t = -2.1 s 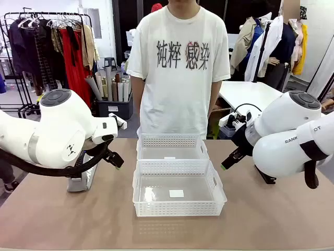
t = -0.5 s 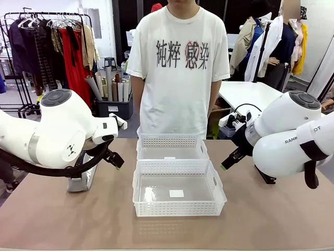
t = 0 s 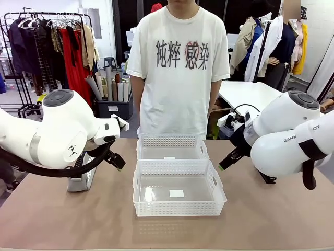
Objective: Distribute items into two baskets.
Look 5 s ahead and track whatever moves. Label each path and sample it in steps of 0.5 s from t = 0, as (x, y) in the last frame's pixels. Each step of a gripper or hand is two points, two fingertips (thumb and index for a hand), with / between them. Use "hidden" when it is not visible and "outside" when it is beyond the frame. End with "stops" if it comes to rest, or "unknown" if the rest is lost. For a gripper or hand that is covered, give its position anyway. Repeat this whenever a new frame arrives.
robot's left gripper: (120, 169)/(103, 158) (129, 160)/(111, 150) (130, 133)/(112, 124) (125, 132)/(108, 123) (129, 128)/(114, 119) (127, 116)/(118, 110) (127, 117)/(118, 110) (128, 118)/(118, 111) (130, 128)/(121, 122) (135, 109)/(129, 117) (139, 109)/(134, 120)
robot's right gripper: (236, 157)/(221, 167) (230, 154)/(214, 161) (233, 144)/(218, 142) (235, 141)/(220, 137) (231, 139)/(217, 132) (224, 128)/(214, 113) (224, 127)/(213, 113) (224, 128)/(213, 113) (221, 127)/(210, 112) (216, 116)/(210, 96) (216, 107)/(211, 87)

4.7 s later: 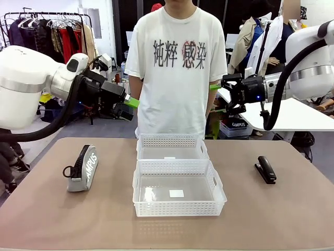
hand on the left: outside outside outside outside outside outside outside outside outside (130, 107)/(125, 110) (115, 122)/(101, 131)
robot's left gripper: (138, 106)/(133, 118) (138, 111)/(132, 122) (136, 91)/(139, 114) (133, 74)/(138, 101) (125, 65)/(130, 92) (126, 63)/(127, 90) stops
robot's right gripper: (215, 109)/(211, 89) (215, 108)/(211, 88) (213, 103)/(211, 80) (217, 91)/(217, 67) (219, 87)/(220, 62) (221, 85)/(222, 60) (224, 88)/(225, 62) stops

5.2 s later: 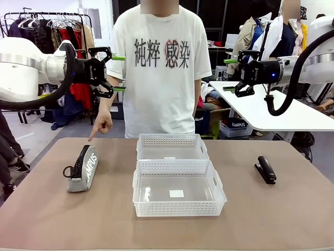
hand on the left: (107, 129)/(89, 141) (110, 131)/(91, 144) (111, 132)/(92, 144) (114, 131)/(94, 144) (117, 129)/(98, 140) (118, 128)/(100, 139) (118, 129)/(99, 140) (120, 129)/(101, 141) stops
hand on the right: outside outside (195, 131)/(197, 134) (199, 134)/(201, 138) stops
robot's left gripper: (126, 60)/(126, 88) (126, 60)/(126, 88) (126, 60)/(126, 88) (126, 70)/(122, 96) (114, 96)/(97, 107) (97, 118)/(74, 119) (97, 123)/(74, 123) (97, 133)/(74, 131) (92, 155)/(68, 154) (92, 163)/(69, 162) (89, 164)/(74, 164)

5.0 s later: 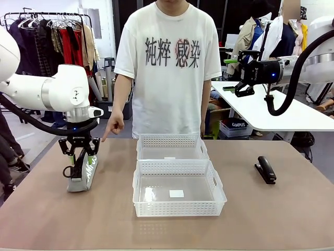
gray CAMPUS pencil case: (83, 169) (83, 169) (82, 163) (78, 142) (77, 120) (76, 98) stops
hand on the left: (120, 130)/(102, 142) (120, 129)/(103, 141) (121, 127)/(104, 139) (121, 122)/(106, 133) (125, 126)/(114, 133) (131, 135)/(127, 137) (133, 136)/(131, 138) (146, 114)/(142, 121) (153, 120)/(149, 134) (157, 131)/(153, 151) (158, 130)/(154, 150)
robot's left gripper: (89, 164)/(74, 164) (84, 164)/(80, 164) (82, 159)/(79, 159) (79, 137)/(76, 137) (74, 106)/(71, 106) (76, 84)/(73, 84) (77, 87)/(73, 87) stops

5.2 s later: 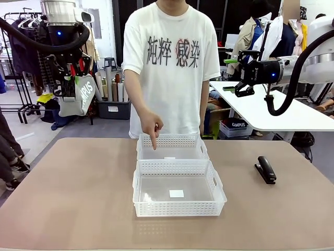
gray CAMPUS pencil case: (77, 96) (77, 96) (84, 95) (103, 93) (123, 97) (144, 104) (149, 112) (153, 117) stops
hand on the left: (159, 129)/(155, 150) (162, 131)/(159, 151) (162, 131)/(158, 152) (160, 132)/(156, 152) (158, 131)/(153, 151) (155, 131)/(150, 150) (137, 128)/(133, 137) (126, 126)/(122, 129) stops
hand on the right: (200, 133)/(201, 137) (202, 135)/(203, 138) (202, 135)/(203, 139) (202, 134)/(203, 138) (200, 126)/(202, 133) (198, 115)/(200, 127) (197, 112)/(205, 104) (196, 109)/(207, 89) (195, 107)/(206, 86) (194, 105)/(205, 84) (194, 105)/(206, 84)
robot's left gripper: (77, 87)/(73, 87) (77, 87)/(73, 87) (84, 88)/(81, 87) (101, 86)/(100, 85) (124, 90)/(123, 89) (138, 99)/(138, 97) (145, 106)/(145, 105) (146, 111)/(146, 109) stops

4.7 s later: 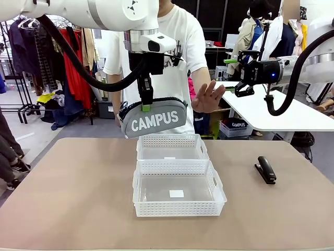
gray CAMPUS pencil case: (153, 117) (153, 117) (153, 117) (153, 117) (153, 117) (153, 117) (153, 117) (153, 117) (163, 135) (172, 153) (178, 164)
hand on the left: (124, 126)/(121, 129) (124, 127)/(121, 130) (125, 127)/(122, 130) (126, 127)/(123, 131) (128, 128)/(125, 131) (127, 128)/(124, 132) (126, 129)/(123, 132) (125, 129)/(122, 132) (127, 131)/(124, 134) (130, 132)/(127, 135) (131, 133)/(129, 136)
hand on the right: (194, 104)/(205, 84) (195, 105)/(207, 84) (195, 107)/(206, 93) (194, 110)/(205, 107) (193, 113)/(203, 122) (192, 118)/(201, 132) (190, 124)/(198, 140) (188, 130)/(196, 149) (189, 131)/(196, 149) stops
robot's left gripper: (147, 111)/(146, 109) (147, 111)/(146, 109) (147, 111)/(146, 109) (147, 111)/(146, 109) (147, 111)/(146, 109) (147, 111)/(146, 109) (147, 111)/(146, 109) (147, 111)/(146, 109) (153, 124)/(153, 122) (168, 151)/(168, 149) (173, 160)/(173, 158)

